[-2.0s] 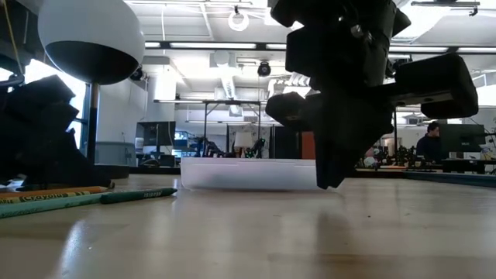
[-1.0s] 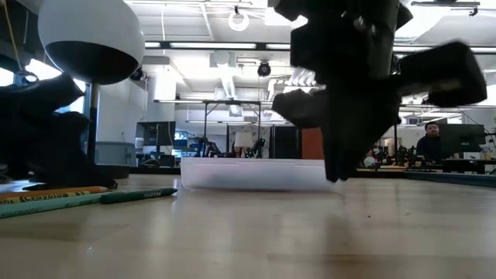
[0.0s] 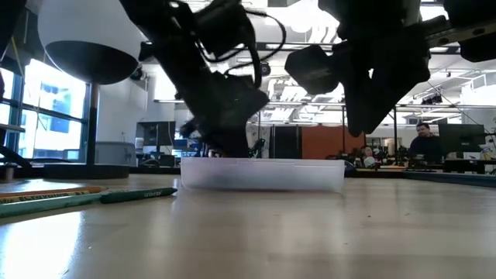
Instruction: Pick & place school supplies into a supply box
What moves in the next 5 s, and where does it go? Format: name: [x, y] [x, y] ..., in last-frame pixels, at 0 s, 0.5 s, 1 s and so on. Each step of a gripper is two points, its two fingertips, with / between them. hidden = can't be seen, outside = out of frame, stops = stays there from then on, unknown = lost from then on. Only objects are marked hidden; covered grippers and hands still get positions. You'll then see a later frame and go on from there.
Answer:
orange pencil: [51, 192] [51, 192] [51, 192] [51, 192] [58, 192] [64, 192] [68, 192] stops
robot's left gripper: [245, 165]/[251, 164] [252, 148]/[260, 145] [179, 94]/[184, 93] [66, 114]/[72, 111] [67, 190]/[69, 190] [89, 189]/[93, 188] [113, 166]/[117, 165] [120, 44]/[124, 43] outside stops
robot's right gripper: [364, 132]/[360, 132] [365, 133]/[361, 133] [367, 134]/[363, 134] [366, 134]/[362, 134] [356, 128]/[352, 129] [234, 67]/[231, 67] [171, 56]/[160, 51] [144, 134]/[134, 124] [124, 186]/[118, 177] [152, 206]/[148, 201] [159, 217]/[156, 214]

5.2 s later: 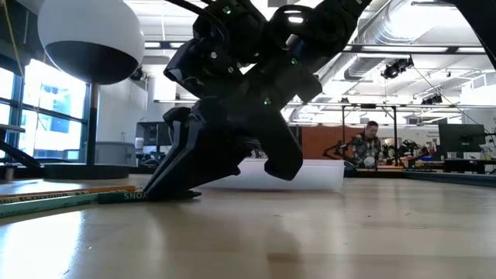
dark green crayon: [149, 196] [157, 195] [237, 154] [242, 156] [243, 158] hidden hidden hidden hidden hidden hidden
robot's right gripper: [152, 212]/[150, 210] [153, 192]/[152, 191] [251, 149]/[251, 149] [239, 137]/[238, 137] [240, 160]/[240, 159] [244, 160]/[243, 155] [186, 81]/[182, 83] [109, 100]/[102, 96] [77, 177]/[70, 172] [105, 201]/[97, 196] [115, 218]/[106, 213]

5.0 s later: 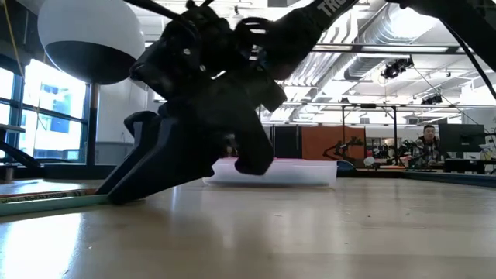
teal pencil: [60, 203] [60, 205] [64, 205] [117, 158] [220, 137] [266, 142] [260, 159] hidden hidden hidden hidden
robot's left gripper: outside outside outside outside outside outside outside outside outside outside [42, 24]/[46, 20]
robot's right gripper: [115, 218]/[106, 213] [135, 253]/[127, 244] [125, 255]/[125, 254] [187, 118]/[186, 118] [274, 112]/[274, 112] [301, 134]/[301, 134] [288, 158]/[288, 158] [271, 133]/[270, 130] [196, 68]/[194, 68] [106, 114]/[106, 113] [121, 130]/[120, 127]

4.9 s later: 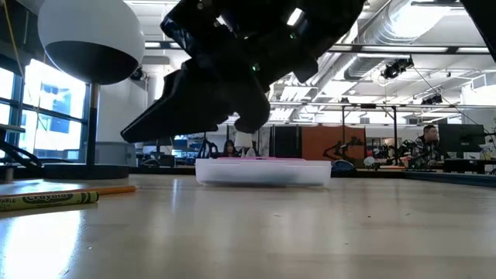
orange pencil: [68, 192] [68, 192] [68, 192] [69, 192] [74, 192] [105, 126] [245, 103] [254, 134] [259, 152] hidden hidden
robot's left gripper: outside [54, 22]/[58, 18] [57, 9]/[61, 5] [56, 10]/[59, 6] [56, 10]/[59, 6] [55, 10]/[59, 6] [56, 8]/[60, 3] [67, 0]/outside outside outside [22, 36]/[26, 29]
robot's right gripper: [122, 133]/[122, 130] [120, 133]/[117, 129] [92, 175]/[89, 172] [123, 214]/[118, 210] [115, 204]/[115, 204] [174, 115]/[174, 115] [276, 99]/[276, 99] [295, 139]/[295, 139] [286, 152]/[286, 151] [267, 130]/[267, 129] [247, 79]/[245, 78]

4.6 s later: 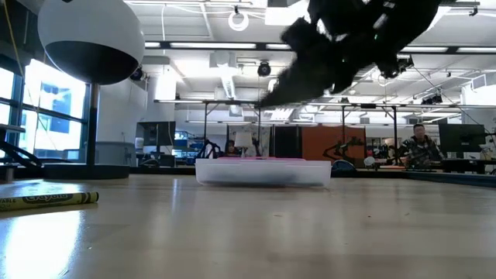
yellow-wrapped Crayola crayon: [45, 201] [45, 201] [45, 201] [45, 201] [45, 201] [45, 201] [45, 201] [45, 201] [45, 201] [5, 205] [28, 197]
robot's left gripper: outside [14, 52]/[17, 43] [59, 131]/[64, 126] [76, 173]/[81, 170] [94, 146]/[97, 144] [89, 153]/[91, 152] [93, 161]/[97, 160] [96, 155]/[103, 152] [70, 137]/[70, 127] [57, 211]/[60, 209] [91, 178]/[90, 180]
robot's right gripper: [257, 108]/[255, 108] [247, 82]/[246, 80] [249, 85]/[247, 84] [251, 88]/[249, 87] [251, 89]/[249, 88] [251, 89]/[249, 88] [253, 91]/[251, 90] stops

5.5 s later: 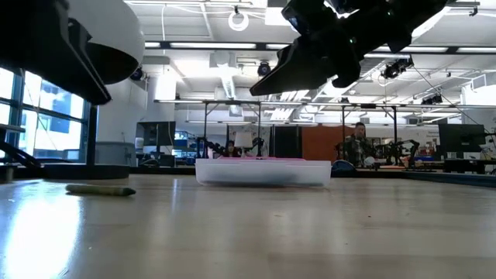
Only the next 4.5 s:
yellow-wrapped Crayola crayon: [100, 190] [145, 186] [173, 183] [183, 182] [188, 182] stops
robot's left gripper: [104, 99]/[97, 98] [138, 96]/[136, 95] [143, 5]/outside [139, 13]/[137, 4] [143, 10]/[142, 1] [144, 9]/outside [144, 9]/outside [103, 78]/[103, 76] [125, 105]/[127, 105] [185, 119]/[184, 116]
robot's right gripper: [252, 91]/[251, 91] [200, 109]/[203, 110] [142, 175]/[149, 173] [151, 175]/[157, 172] [175, 147]/[181, 145] [183, 154]/[188, 153] [187, 150]/[192, 149] [249, 92]/[252, 89] [309, 24]/[312, 23] [356, 63]/[359, 63]

